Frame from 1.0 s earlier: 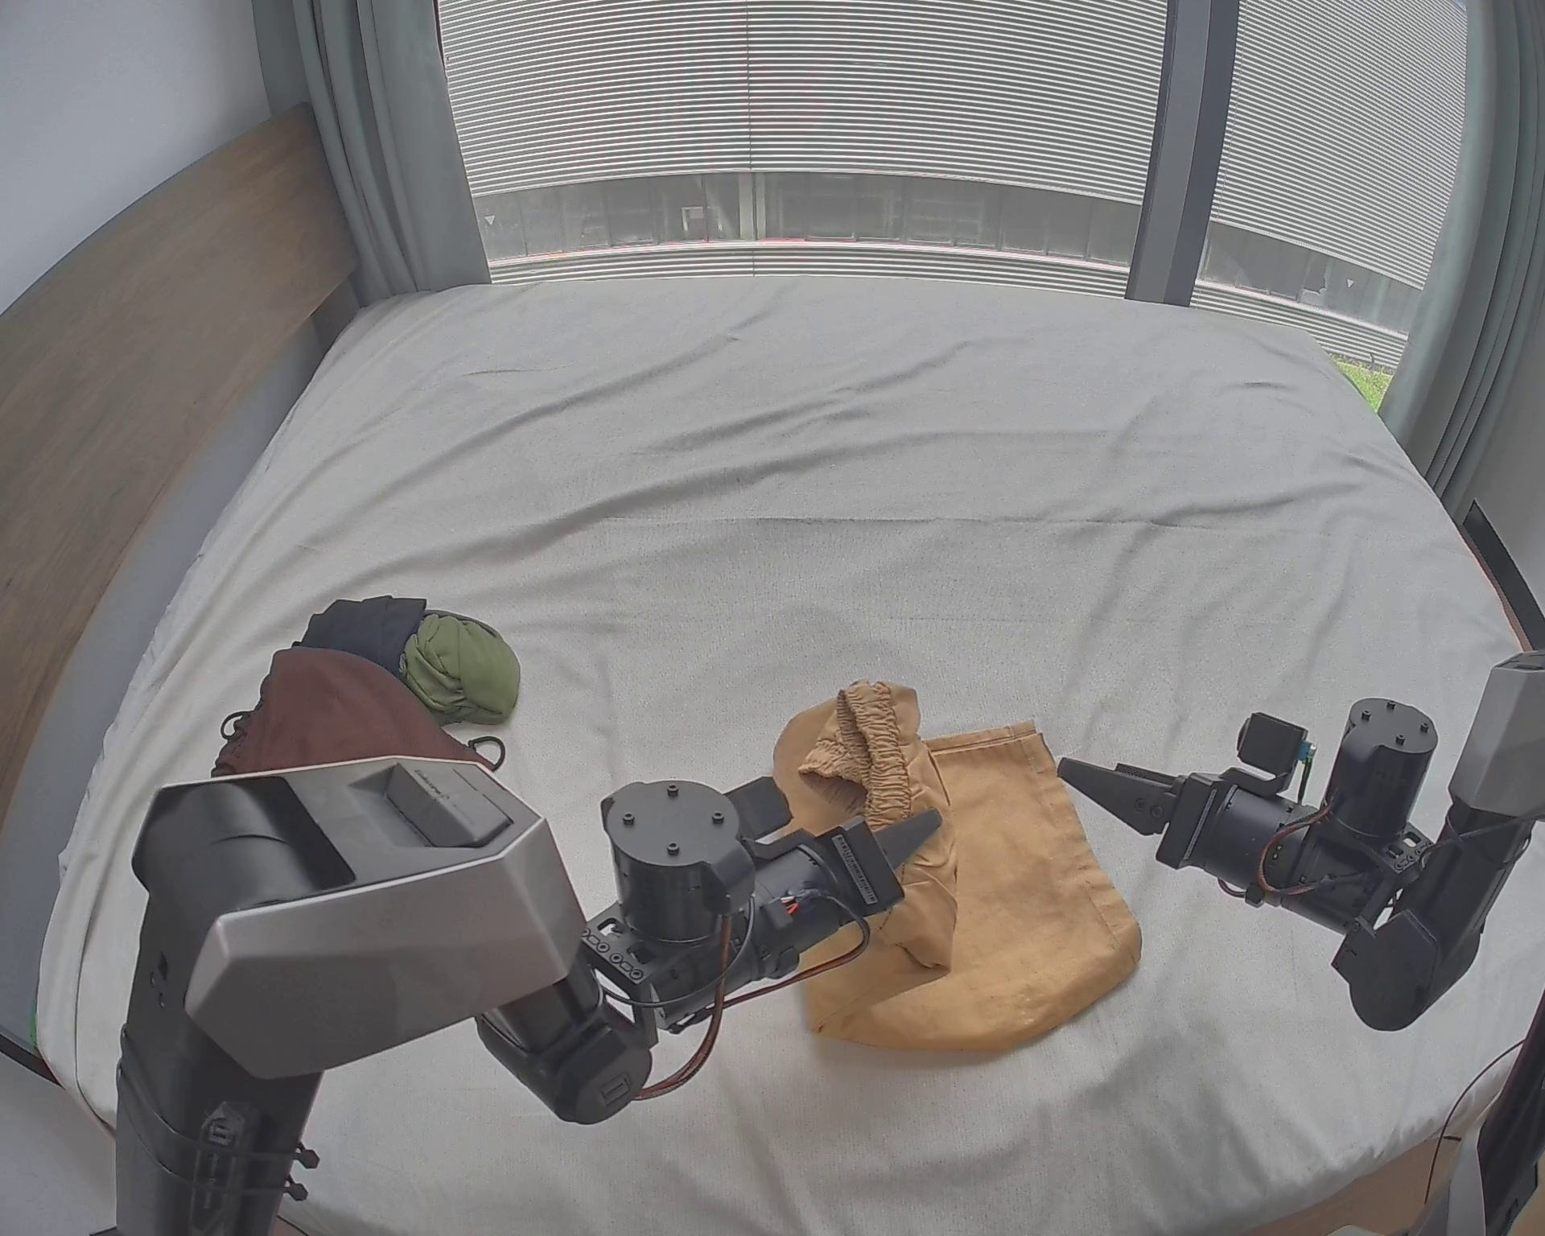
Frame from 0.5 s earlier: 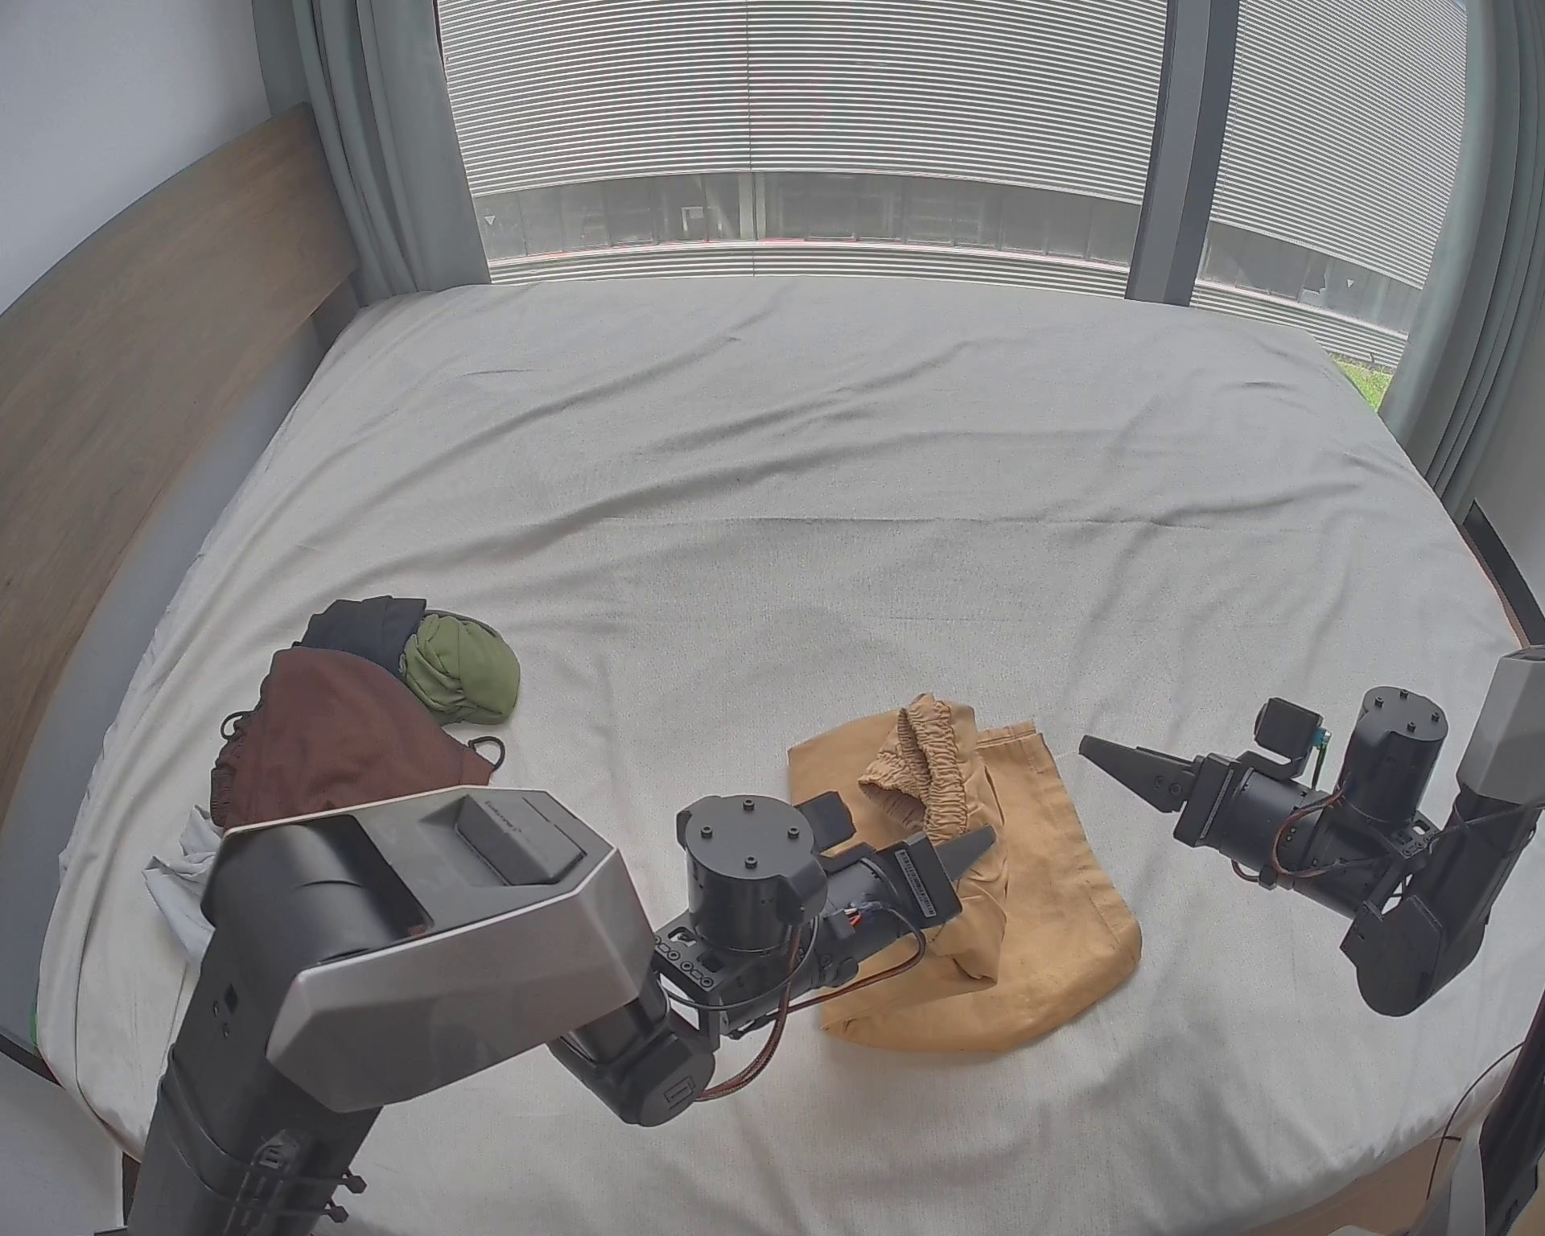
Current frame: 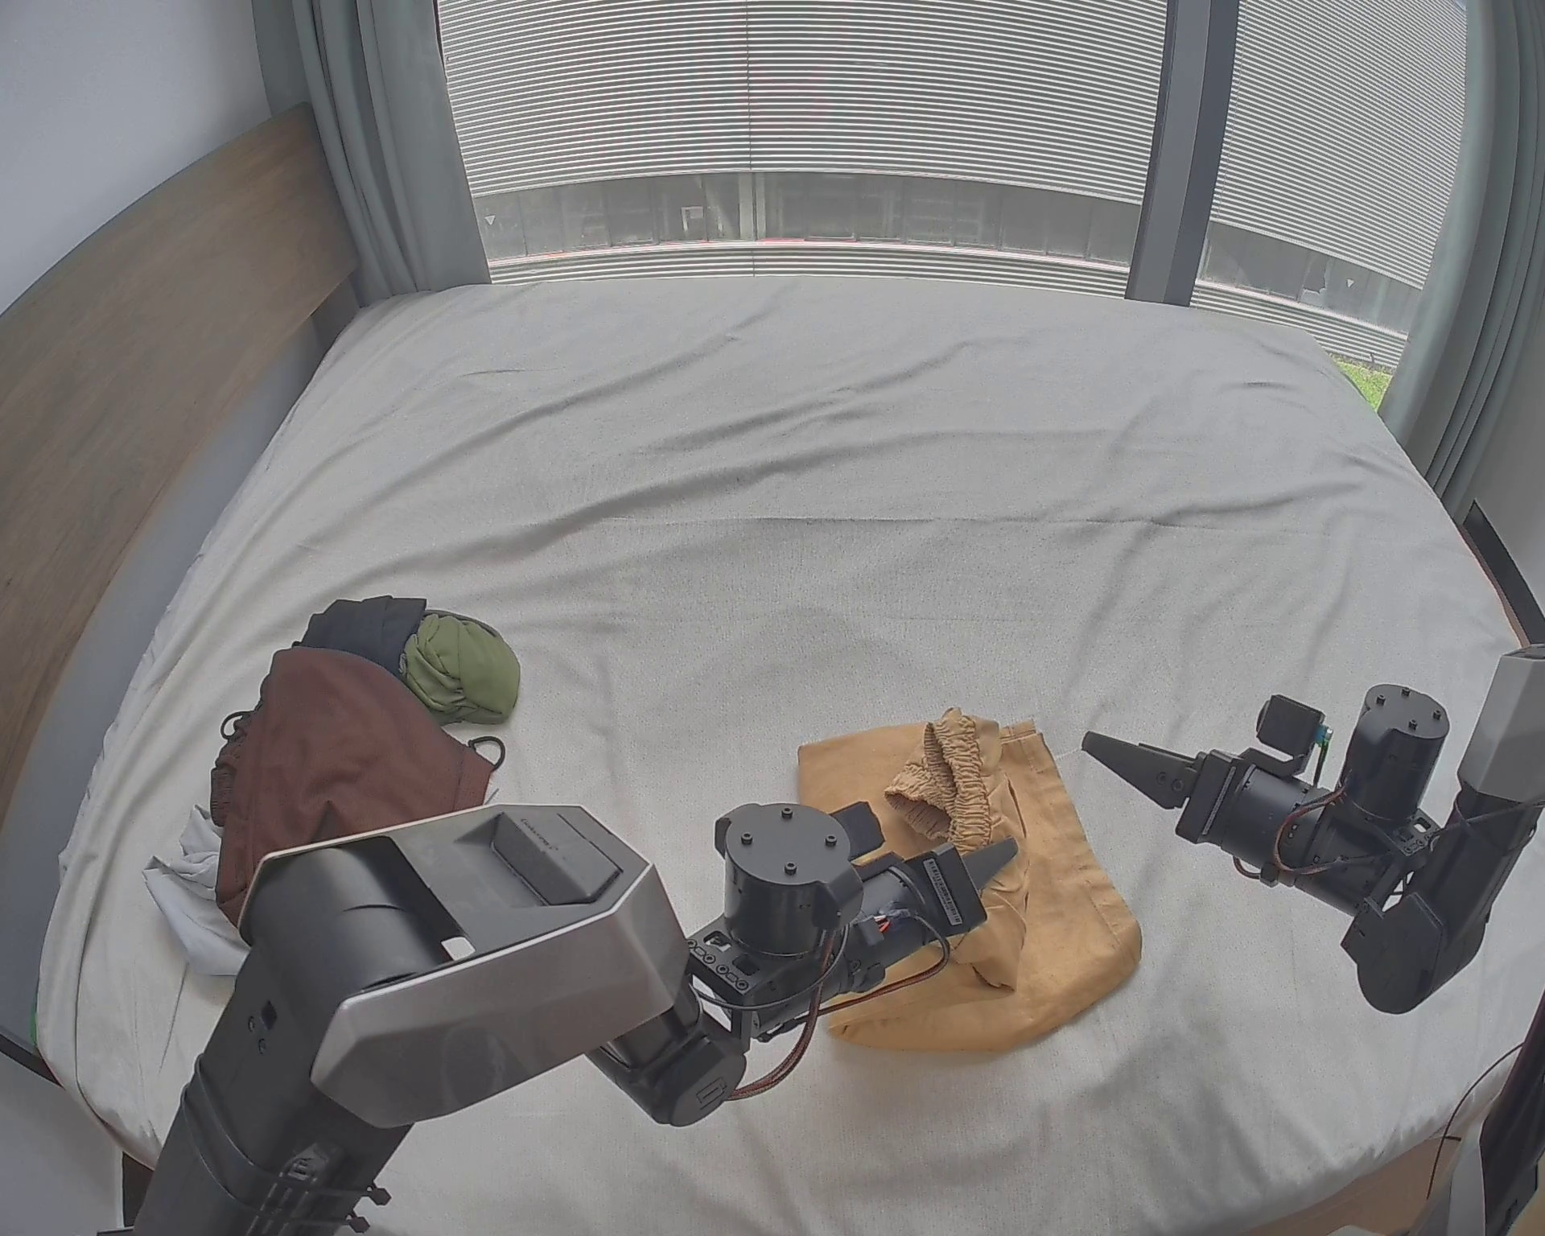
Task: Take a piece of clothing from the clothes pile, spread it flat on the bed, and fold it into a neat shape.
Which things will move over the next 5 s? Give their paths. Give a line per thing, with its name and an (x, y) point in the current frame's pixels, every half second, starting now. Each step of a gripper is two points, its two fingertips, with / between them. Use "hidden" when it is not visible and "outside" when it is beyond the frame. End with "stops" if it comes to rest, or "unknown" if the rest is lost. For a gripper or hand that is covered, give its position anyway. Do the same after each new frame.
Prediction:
robot's left gripper: (996, 846)/(1009, 841) (960, 850)/(1045, 821) (925, 854)/(1012, 822) (780, 882)/(862, 853) (545, 850)/(617, 855) (497, 890)/(572, 942) (507, 917)/(576, 969) (520, 960)/(589, 1012) (527, 943)/(596, 996) stops
robot's right gripper: (1091, 735)/(1143, 745) (1091, 735)/(1143, 745) (1087, 742)/(1139, 751) (1078, 760)/(1131, 768) (1071, 773)/(1125, 780) (1070, 786)/(1124, 793) (1075, 814)/(1133, 817) (1086, 885)/(1148, 880) (1076, 932)/(1137, 930) (1037, 953)/(1099, 956) (1003, 949)/(1068, 952)

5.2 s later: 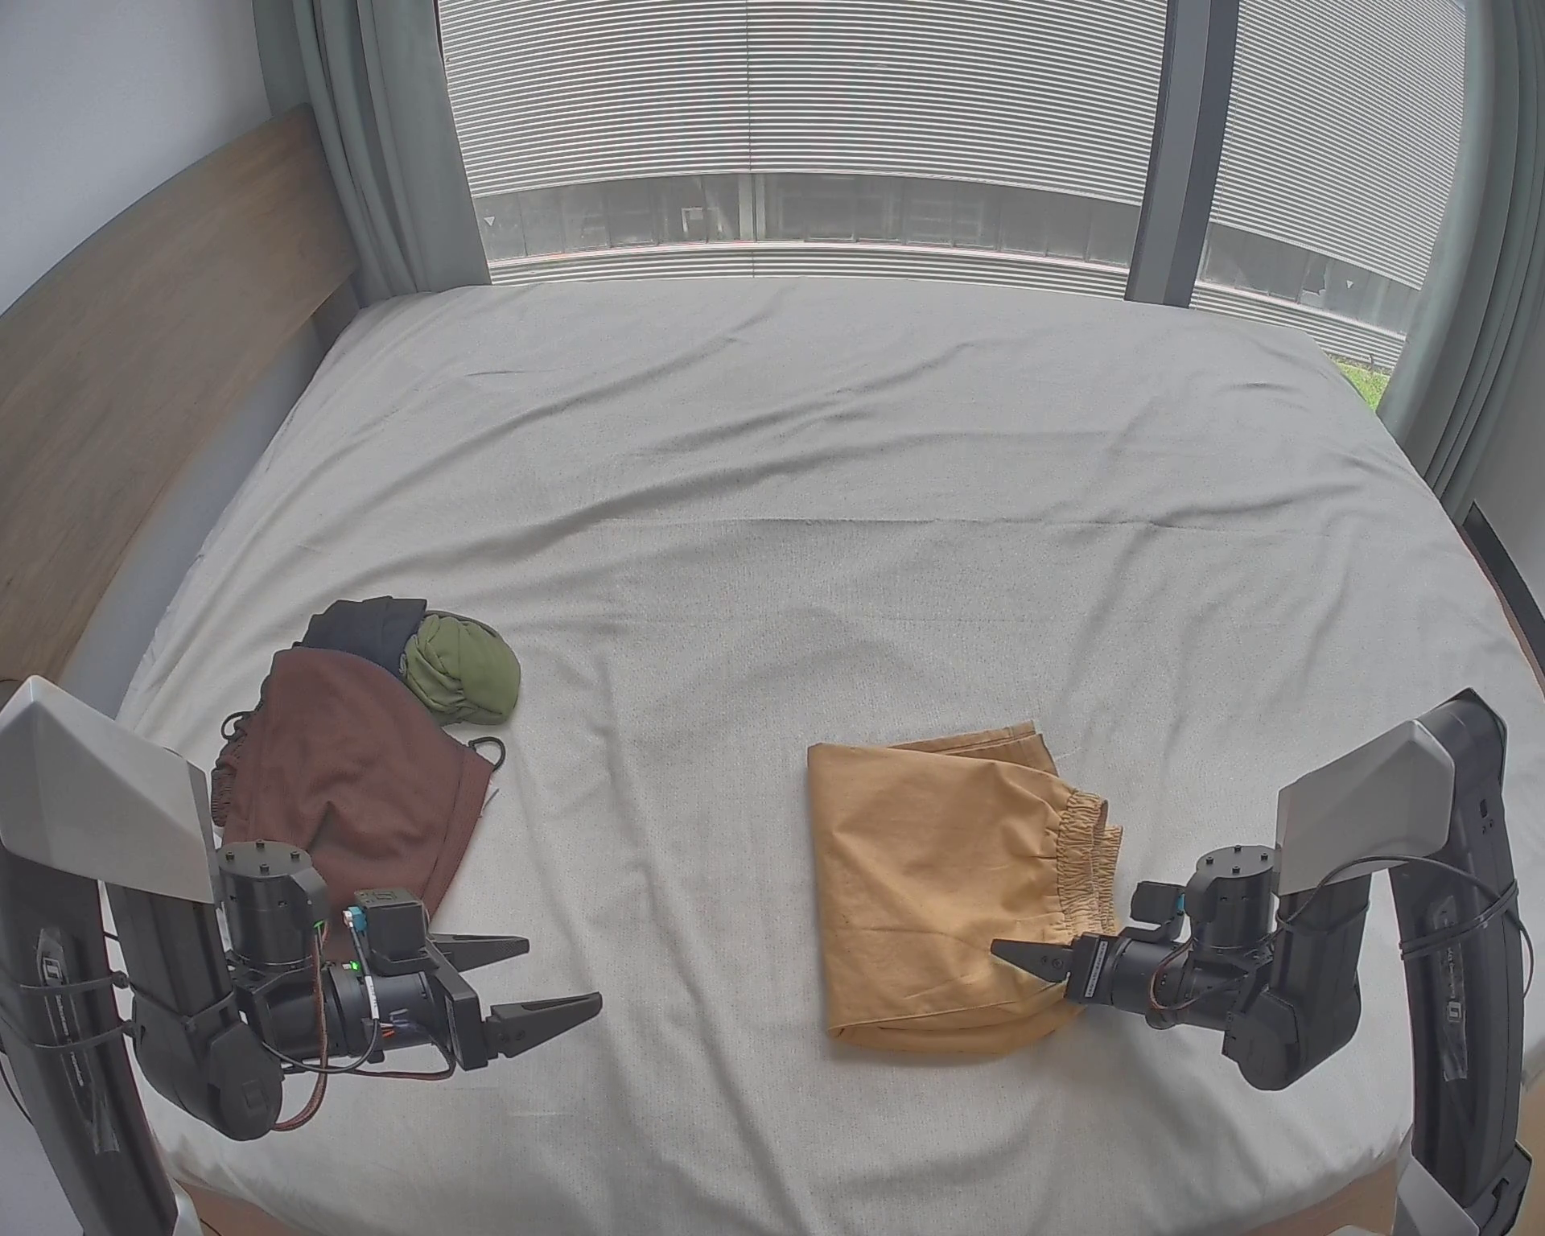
tan shorts: (958, 891) (946, 876) (934, 861) (918, 830) (894, 767) (864, 696) (838, 646) (821, 618) (808, 618) (815, 690) (830, 722)
robot's right gripper: (994, 947)/(1059, 953) (1010, 953)/(1024, 954) (979, 891)/(993, 891) (957, 818)/(969, 816) (925, 727)/(936, 726) (893, 631)/(905, 633) (865, 599)/(877, 602) (853, 575)/(865, 579) (822, 524)/(835, 529) (845, 683)/(858, 683) (879, 762)/(891, 761)

